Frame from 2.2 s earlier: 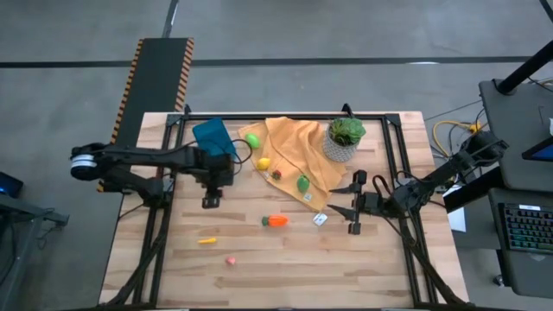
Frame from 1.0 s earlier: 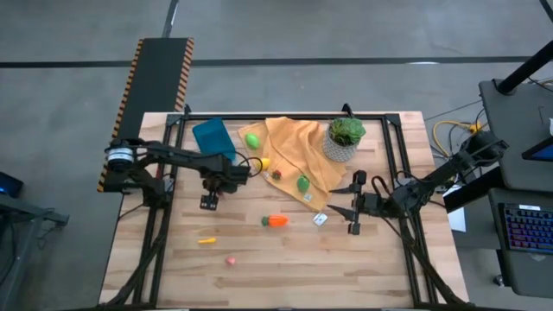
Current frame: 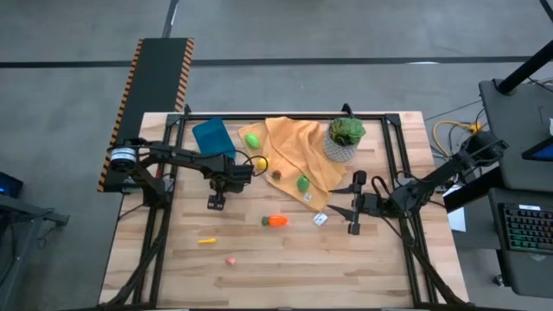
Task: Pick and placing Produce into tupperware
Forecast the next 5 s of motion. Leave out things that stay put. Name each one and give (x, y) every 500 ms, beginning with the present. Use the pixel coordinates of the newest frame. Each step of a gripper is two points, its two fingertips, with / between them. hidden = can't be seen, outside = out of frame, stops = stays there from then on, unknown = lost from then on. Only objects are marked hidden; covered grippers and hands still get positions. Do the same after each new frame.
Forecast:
robot's left gripper: (223, 184)/(220, 198) (222, 186)/(219, 200) (222, 187)/(219, 198) (221, 193)/(221, 194) (222, 194)/(222, 194) (242, 190)/(242, 190) (263, 181)/(263, 181) (253, 173)/(253, 173) (245, 152)/(245, 152) (226, 134)/(226, 134) (221, 134)/(222, 134)

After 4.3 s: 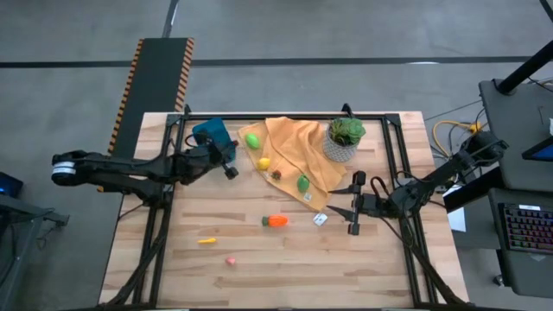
robot's left gripper: (235, 141)/(236, 141) (223, 133)/(223, 133) (221, 136)/(221, 137) (219, 141)/(219, 141) (220, 146)/(221, 146) (224, 147)/(224, 147) (226, 147)/(226, 148) (226, 147)/(226, 147) (226, 146)/(227, 147) stops

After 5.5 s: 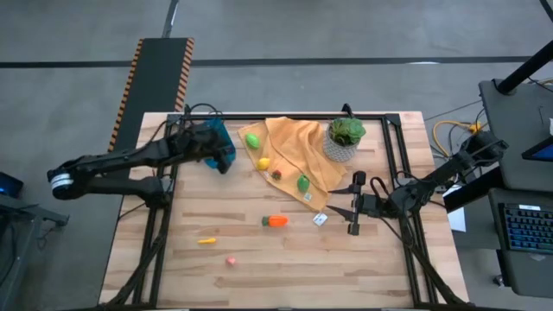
robot's left gripper: (230, 143)/(233, 147) (238, 159)/(238, 165) (235, 163)/(234, 170) (234, 167)/(232, 174) (223, 189)/(219, 196) (198, 231)/(191, 237) (196, 240)/(189, 246) (195, 240)/(188, 245) (211, 226)/(206, 232) (216, 215)/(214, 220) (195, 211)/(194, 215)

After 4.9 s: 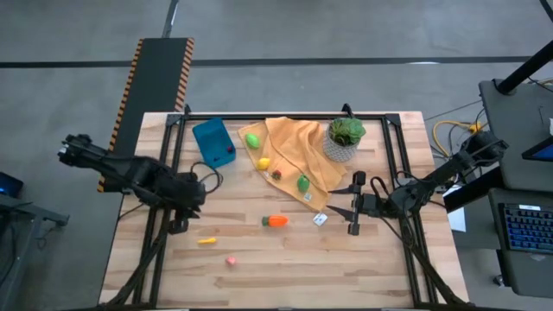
robot's left gripper: (199, 212)/(198, 216) (190, 210)/(190, 214) (189, 209)/(190, 223) (191, 210)/(193, 228) (205, 221)/(206, 240) (209, 227)/(209, 246) (207, 229)/(208, 246) (207, 233)/(208, 251) (207, 234)/(207, 248) (207, 237)/(207, 244) (207, 240)/(207, 241)

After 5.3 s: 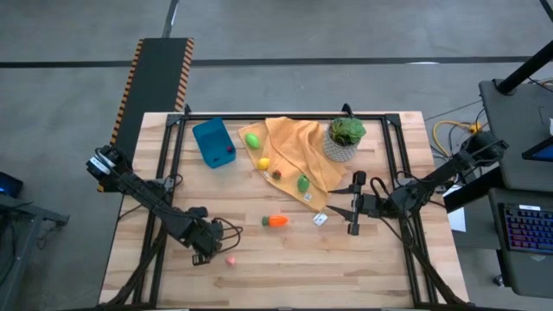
slim yellow toy vegetable: hidden hidden hidden (242, 182) (233, 163) (224, 153) (221, 147) (219, 142) (221, 144) (224, 147) hidden
robot's left gripper: (209, 240)/(209, 240) (215, 237)/(215, 237) (227, 217)/(227, 217) (248, 182)/(248, 182) (236, 162)/(236, 162) (219, 144)/(219, 144) (218, 141)/(218, 141) (220, 143)/(220, 143) (226, 148)/(226, 148) stops

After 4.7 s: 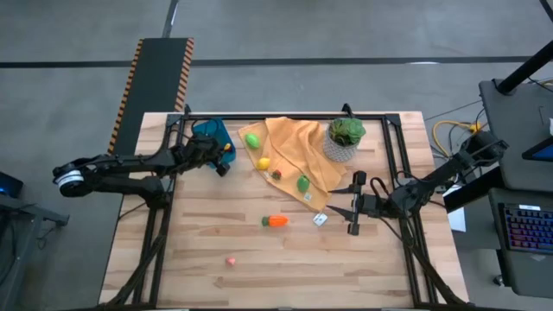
robot's left gripper: (226, 149)/(226, 149) (225, 148)/(227, 150) (225, 146)/(228, 150) (235, 155)/(236, 159) (225, 201)/(221, 208) (239, 215)/(226, 231) (244, 211)/(229, 230) (245, 207)/(238, 226) (233, 220)/(228, 237) (233, 233)/(227, 249) (230, 248)/(225, 264)

